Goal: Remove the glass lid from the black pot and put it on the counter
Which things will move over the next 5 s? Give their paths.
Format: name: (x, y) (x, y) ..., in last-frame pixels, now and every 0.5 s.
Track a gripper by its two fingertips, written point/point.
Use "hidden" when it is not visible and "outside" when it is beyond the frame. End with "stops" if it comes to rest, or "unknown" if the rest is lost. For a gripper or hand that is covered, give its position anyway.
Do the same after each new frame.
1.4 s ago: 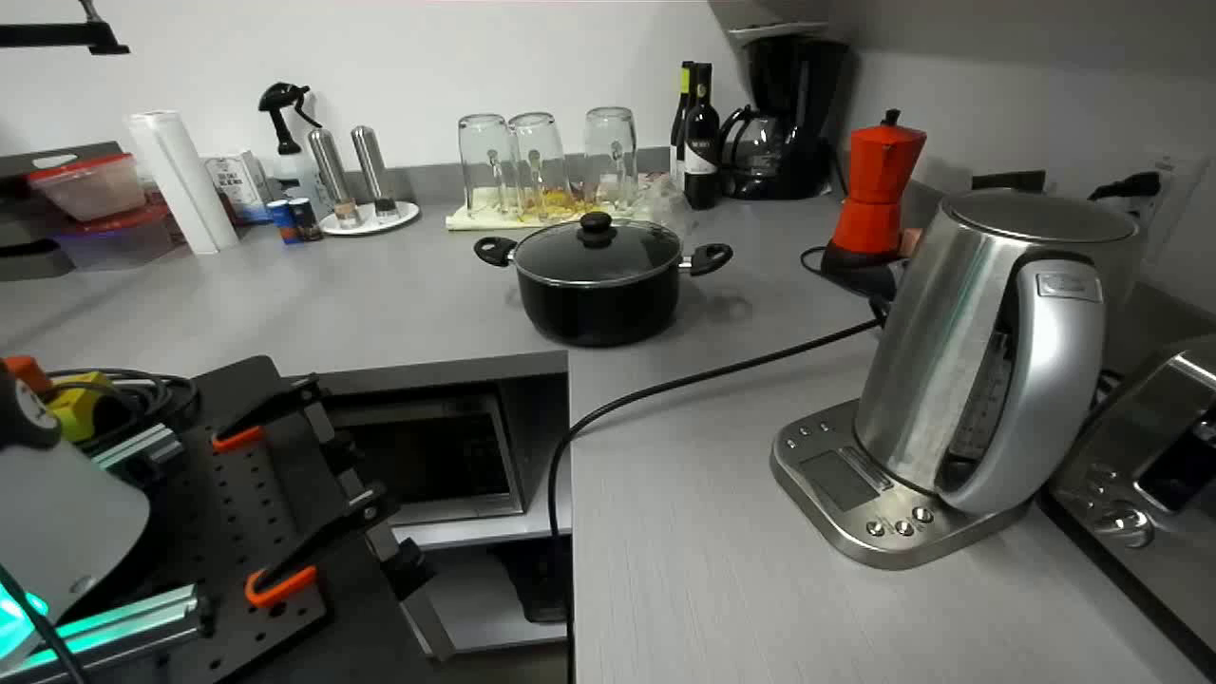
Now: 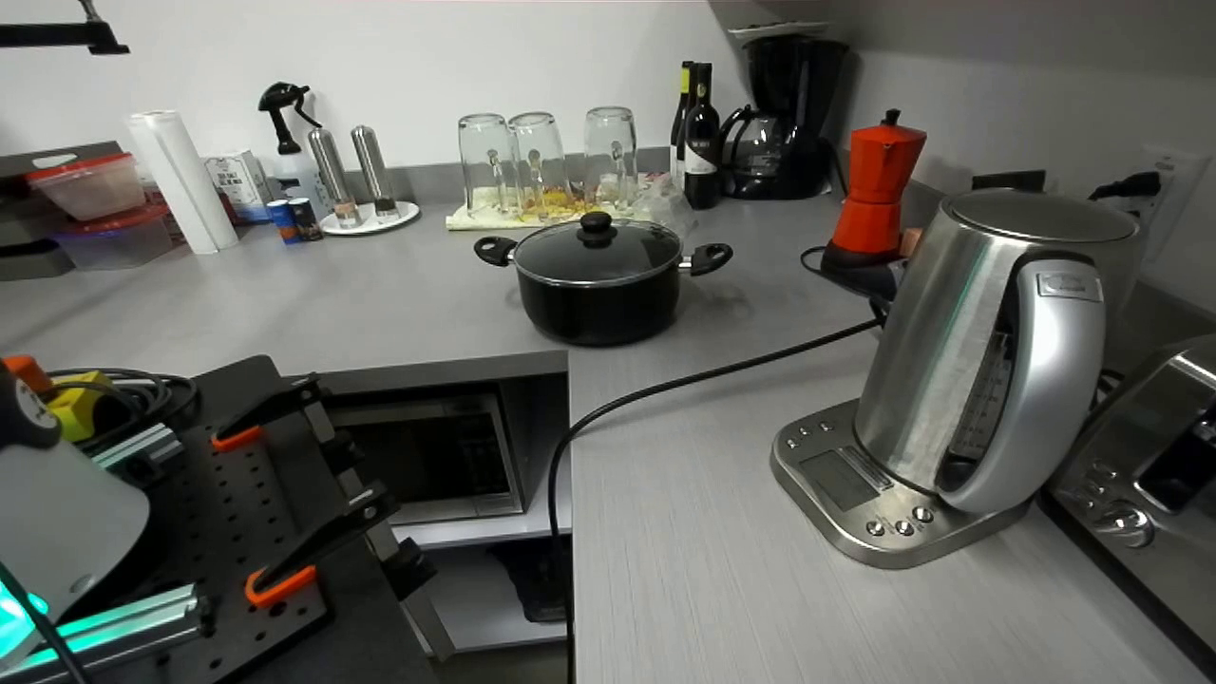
glass lid with black knob: (597, 249) (597, 249) (597, 249) (597, 249) (597, 249) (597, 249) (597, 249) (597, 249) (597, 249) (598, 227) (600, 202)
gripper: outside outside (617, 30)/(556, 49) (634, 81)/(576, 92) (637, 131)/(582, 136) (635, 168)/(580, 170) (627, 198)/(572, 198) (621, 218)/(565, 217) (614, 224)/(571, 223) (609, 225)/(579, 224) (614, 197)/(584, 198)

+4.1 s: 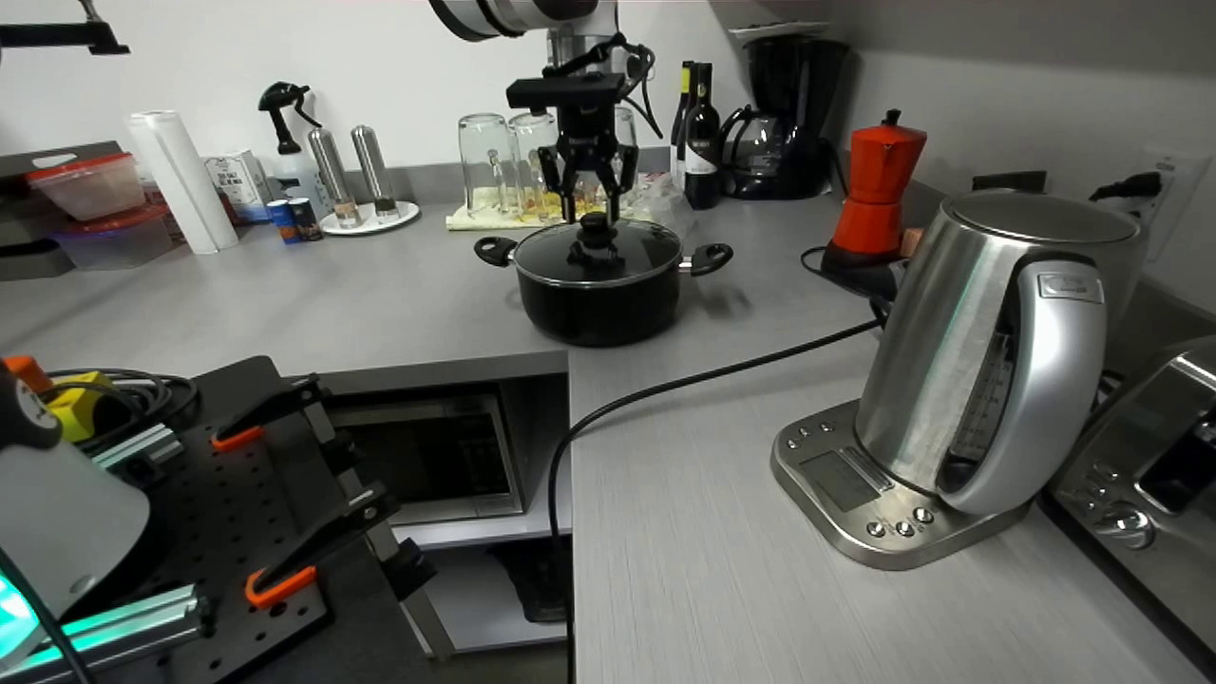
glass lid with black knob: (597, 249) (598, 224) (600, 198) (575, 192) (533, 200) (490, 214) (444, 253) (412, 267) (380, 281) (373, 295) (367, 309)
gripper: (612, 225)/(573, 224) (610, 224)/(580, 224) (615, 187)/(585, 189) (598, 138)/(567, 143) (546, 153)/(515, 160) (501, 181)/(470, 191) (452, 220)/(422, 233) (413, 230)/(385, 245) (388, 244)/(361, 258) (377, 265)/(350, 278) (380, 275)/(353, 287)

